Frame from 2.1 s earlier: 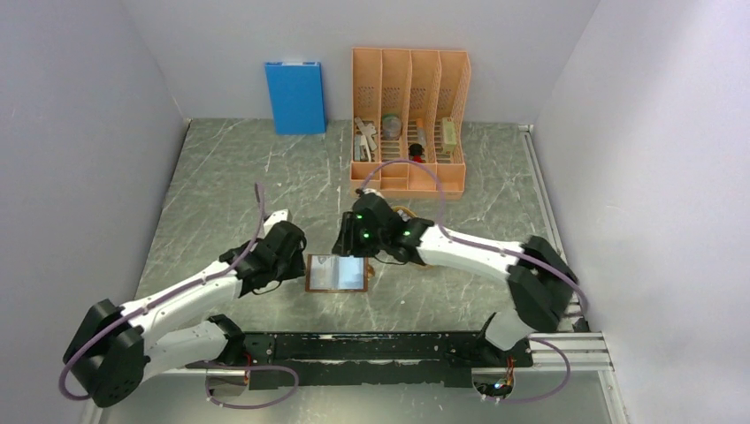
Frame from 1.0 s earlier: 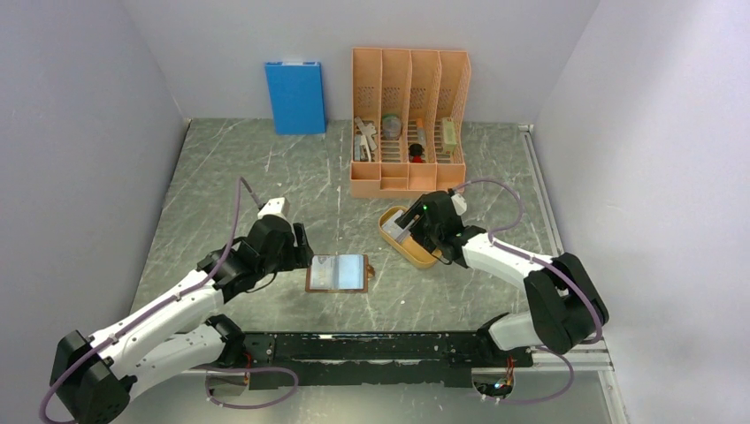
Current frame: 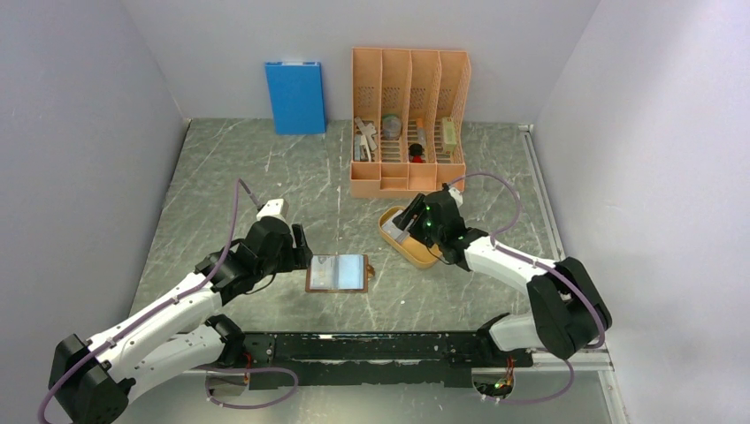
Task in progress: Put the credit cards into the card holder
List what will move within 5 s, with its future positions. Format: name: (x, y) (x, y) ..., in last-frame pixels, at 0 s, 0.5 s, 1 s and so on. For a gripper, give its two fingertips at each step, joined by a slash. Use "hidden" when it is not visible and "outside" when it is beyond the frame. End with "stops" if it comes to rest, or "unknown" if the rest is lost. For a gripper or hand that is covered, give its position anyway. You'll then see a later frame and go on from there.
robot's left gripper: (287, 255)/(311, 253) (287, 256)/(311, 254) (288, 256)/(312, 255) (288, 257)/(312, 256) (288, 258)/(312, 256) (288, 258)/(312, 257) (289, 258)/(312, 257) (288, 258)/(312, 257) (289, 259)/(313, 258) (286, 272)/(310, 268) (288, 278)/(311, 274)
robot's right gripper: (396, 220)/(411, 230) (394, 227)/(409, 238) (397, 228)/(407, 236) (402, 231)/(408, 237) (401, 232)/(408, 238) (404, 230)/(406, 232) (402, 230)/(411, 238) (398, 225)/(413, 236) (381, 225)/(398, 231) (356, 269)/(377, 266) (364, 268)/(376, 266)

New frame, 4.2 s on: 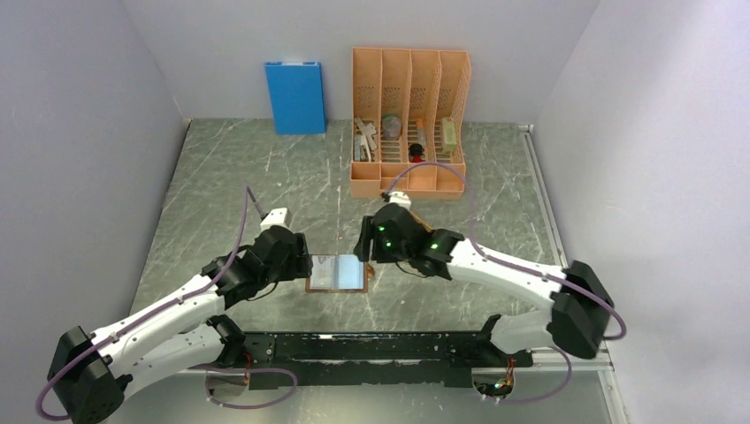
brown leather card holder: (337, 273) (338, 273) (338, 273) (334, 273) (320, 274) (322, 275) (335, 276) (346, 278) stops
robot's left gripper: (288, 265)/(311, 263) (286, 275)/(309, 270) (292, 282)/(315, 278) (303, 283)/(322, 281) (299, 276)/(311, 274) (289, 281)/(290, 280) (306, 279)/(307, 279) (327, 277)/(328, 277) stops
robot's right gripper: (355, 251)/(375, 250) (357, 267)/(377, 265) (374, 266)/(375, 265) (370, 264)/(370, 264) (345, 254)/(345, 254) (339, 255)/(339, 255) (359, 258)/(359, 258) (347, 259)/(347, 259) (326, 269)/(345, 268) (353, 256)/(366, 256) (346, 274)/(351, 274)

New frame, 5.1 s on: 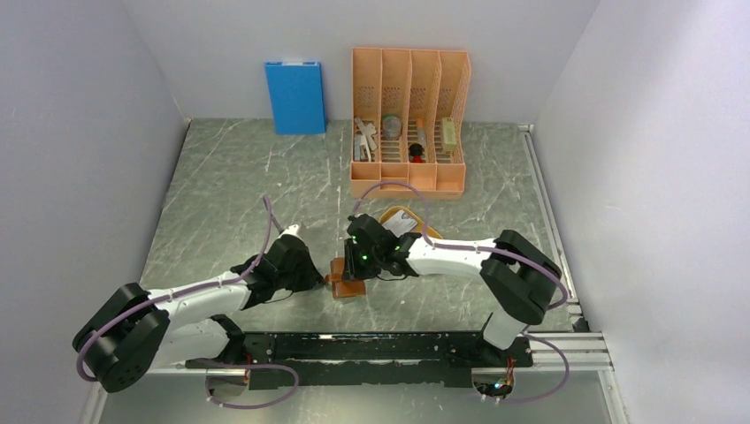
brown leather card holder: (347, 278) (343, 278) (343, 276) (343, 276) (342, 276) (340, 273) (341, 271) (340, 269) (340, 247) (348, 206) (360, 181)
robot's left gripper: (321, 279)/(322, 279) (300, 280)/(308, 278) (307, 280)/(326, 277) (317, 278)/(328, 276) (324, 276)/(325, 276) (322, 275)/(323, 275) (323, 274)/(323, 274) (323, 273)/(324, 273) (304, 259)/(324, 255) (288, 192)/(317, 187) (308, 176)/(337, 167)
robot's right gripper: (343, 278)/(348, 278) (338, 279)/(344, 278) (337, 278)/(344, 277) (337, 278)/(344, 277) (340, 278)/(351, 277) (354, 284)/(370, 286) (343, 284)/(356, 287) (342, 285)/(348, 287) (346, 267)/(348, 267) (356, 216)/(358, 215) (377, 192)/(379, 191)

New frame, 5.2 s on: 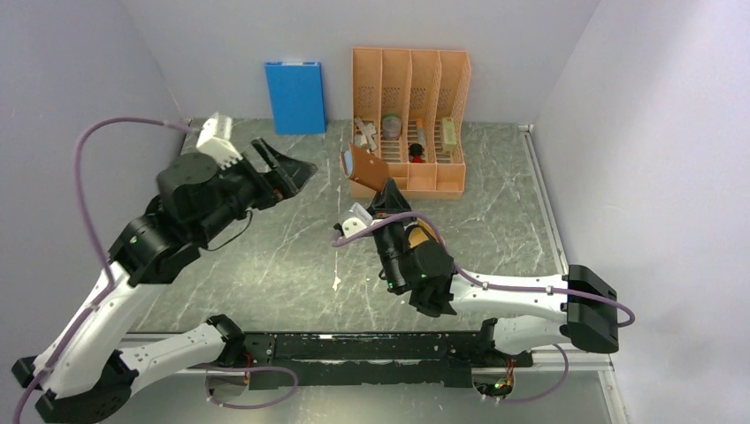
brown leather card holder: (366, 169) (365, 175) (362, 178) (359, 182) (355, 185) (334, 194) (336, 220) (342, 237) (348, 227) (352, 209) (353, 195)
robot's left gripper: (287, 177)/(315, 165) (316, 179)/(340, 172) (329, 177)/(350, 171) (337, 184)/(361, 178) (348, 184)/(350, 184) (324, 189)/(326, 190) (320, 226)/(321, 229) (329, 235)/(328, 239) (339, 208)/(337, 249) (337, 201)/(339, 233) (349, 193)/(349, 201)
robot's right gripper: (385, 179)/(386, 178) (393, 185)/(394, 184) (389, 186)/(391, 186) (378, 188)/(379, 187) (374, 193)/(375, 192) (329, 217)/(358, 174) (358, 240)/(363, 199) (354, 250)/(346, 225) (346, 240)/(345, 237) (359, 209)/(358, 207) (356, 199)/(355, 197)

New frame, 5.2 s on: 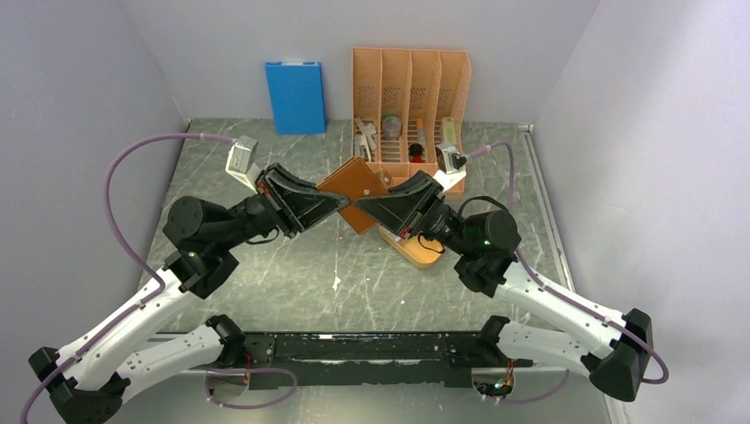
brown leather card holder: (353, 194) (341, 187) (343, 198) (342, 200) (342, 200) (341, 200) (339, 200) stops
robot's left gripper: (348, 195)/(348, 196) (331, 187)/(332, 187) (335, 198)/(336, 199) stops
robot's right gripper: (356, 198)/(355, 197) (381, 192)/(391, 178) (357, 183)/(371, 173) (367, 184)/(374, 180) (361, 189)/(374, 180) (367, 185)/(368, 185) (369, 186)/(369, 185) (364, 192)/(364, 192) (355, 196)/(355, 196) (351, 193)/(351, 193) (349, 193)/(349, 193)

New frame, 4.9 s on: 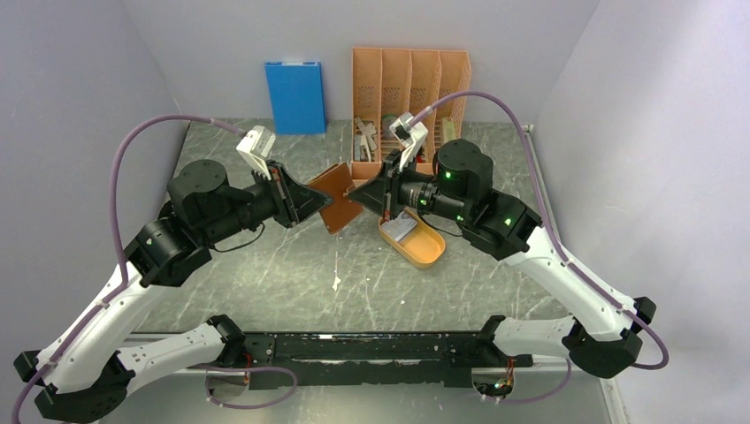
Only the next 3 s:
brown leather card holder: (335, 198) (334, 197) (333, 196) (330, 199) (328, 215) (332, 277) (337, 276)
robot's left gripper: (330, 196)/(331, 197) (331, 196)/(332, 196) (331, 195)/(332, 195) (331, 196)/(333, 197) (323, 212)/(325, 212) (330, 274)/(331, 275) (303, 272)/(333, 270)
robot's right gripper: (349, 194)/(349, 194) (346, 192)/(346, 192) (343, 191)/(343, 191) (340, 194)/(340, 194) (346, 222)/(373, 202) (364, 246)/(393, 232) (374, 226)/(408, 223)

